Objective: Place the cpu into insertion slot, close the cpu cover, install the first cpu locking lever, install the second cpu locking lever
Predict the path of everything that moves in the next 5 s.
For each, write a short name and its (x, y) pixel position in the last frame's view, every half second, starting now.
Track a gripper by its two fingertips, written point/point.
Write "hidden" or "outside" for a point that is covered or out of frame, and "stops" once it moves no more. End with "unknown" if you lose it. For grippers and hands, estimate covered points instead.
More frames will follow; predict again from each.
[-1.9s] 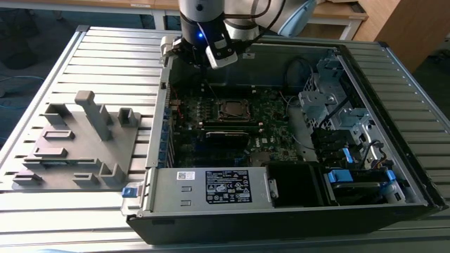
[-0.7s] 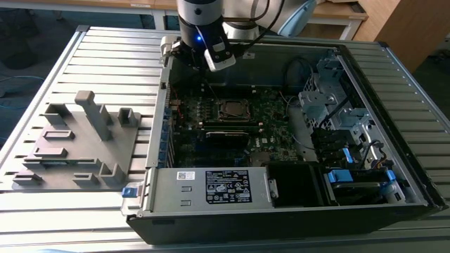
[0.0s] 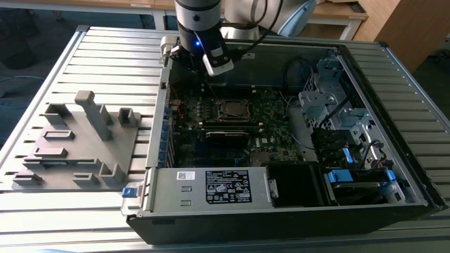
metal CPU locking lever: (210, 88) (210, 88) (210, 88) (210, 88) (211, 88) (212, 87) (213, 86) (216, 86) (219, 85) (222, 86) (224, 88)
gripper: (204, 81)/(203, 81) (203, 81)/(203, 81) (203, 82)/(203, 82) (203, 83)/(203, 83) (205, 83)/(204, 83) (206, 83)/(206, 83) (209, 83)/(209, 83) (214, 83)/(213, 83) (217, 83)/(217, 83) (221, 83)/(221, 83) (222, 83)/(222, 83)

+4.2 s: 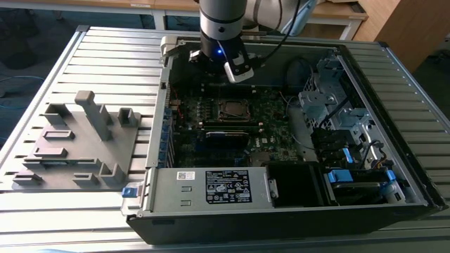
metal CPU locking lever: (220, 85) (222, 87) (225, 89) (227, 91) (230, 93) stops
gripper: (219, 83)/(219, 83) (222, 83)/(222, 83) (222, 83)/(222, 83) (222, 83)/(222, 83) (223, 86)/(222, 86) (223, 88)/(223, 88) (226, 88)/(226, 88) (229, 89)/(228, 89) stops

